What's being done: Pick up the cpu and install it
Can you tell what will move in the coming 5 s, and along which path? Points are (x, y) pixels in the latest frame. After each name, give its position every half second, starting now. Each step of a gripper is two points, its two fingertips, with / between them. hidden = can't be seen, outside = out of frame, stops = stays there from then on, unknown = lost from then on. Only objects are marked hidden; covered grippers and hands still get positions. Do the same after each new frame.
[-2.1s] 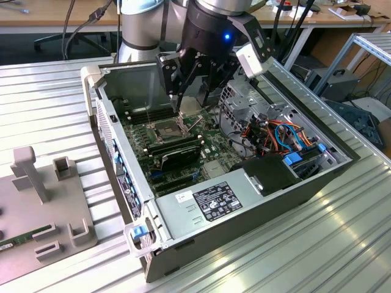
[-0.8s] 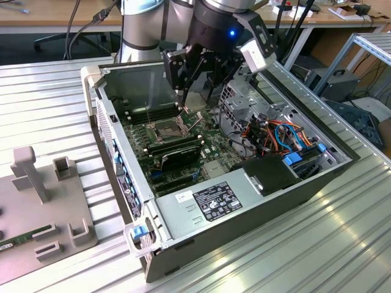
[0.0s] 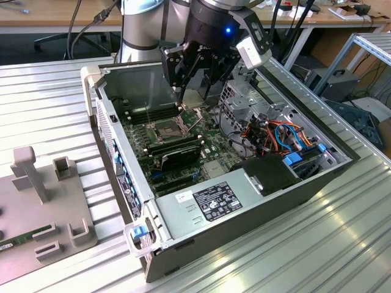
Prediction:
square silver CPU: (192, 99) (192, 99) (191, 99) (190, 99) (189, 100) (188, 100) (187, 100) (185, 100) (184, 100) (182, 100) (179, 100)
gripper: (200, 97)/(180, 100) (198, 95)/(178, 98) (198, 95)/(178, 98) (198, 97)/(177, 100) (197, 97)/(177, 101) (197, 97)/(177, 100) (196, 96)/(175, 99) (193, 94)/(173, 97) (192, 97)/(172, 100) (189, 99)/(170, 102) (185, 98)/(166, 101)

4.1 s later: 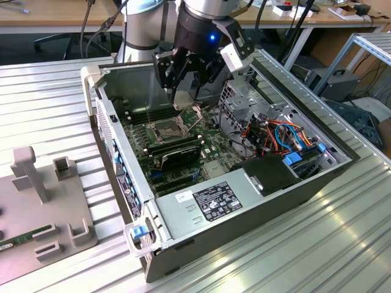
square silver CPU: (184, 100) (181, 100) (178, 100) (176, 101) (173, 101) stops
gripper: (191, 98)/(172, 101) (188, 99)/(169, 102) (184, 98)/(165, 101) (181, 98)/(162, 100) (179, 100)/(161, 102) (179, 100)/(161, 102) (177, 100)/(159, 103) (178, 101)/(160, 104) stops

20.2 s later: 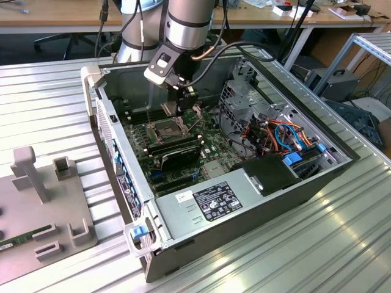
square silver CPU: (171, 108) (170, 110) (169, 112) (169, 114) (168, 116) (168, 118) (168, 120) (168, 121) (168, 123) (168, 125) (167, 127)
gripper: (179, 114)/(172, 102) (179, 116)/(172, 104) (179, 117)/(171, 105) (178, 118)/(171, 106) (176, 122)/(169, 110) (176, 123)/(169, 111) (176, 126)/(168, 114) (175, 128)/(168, 116) (175, 130)/(168, 118) stops

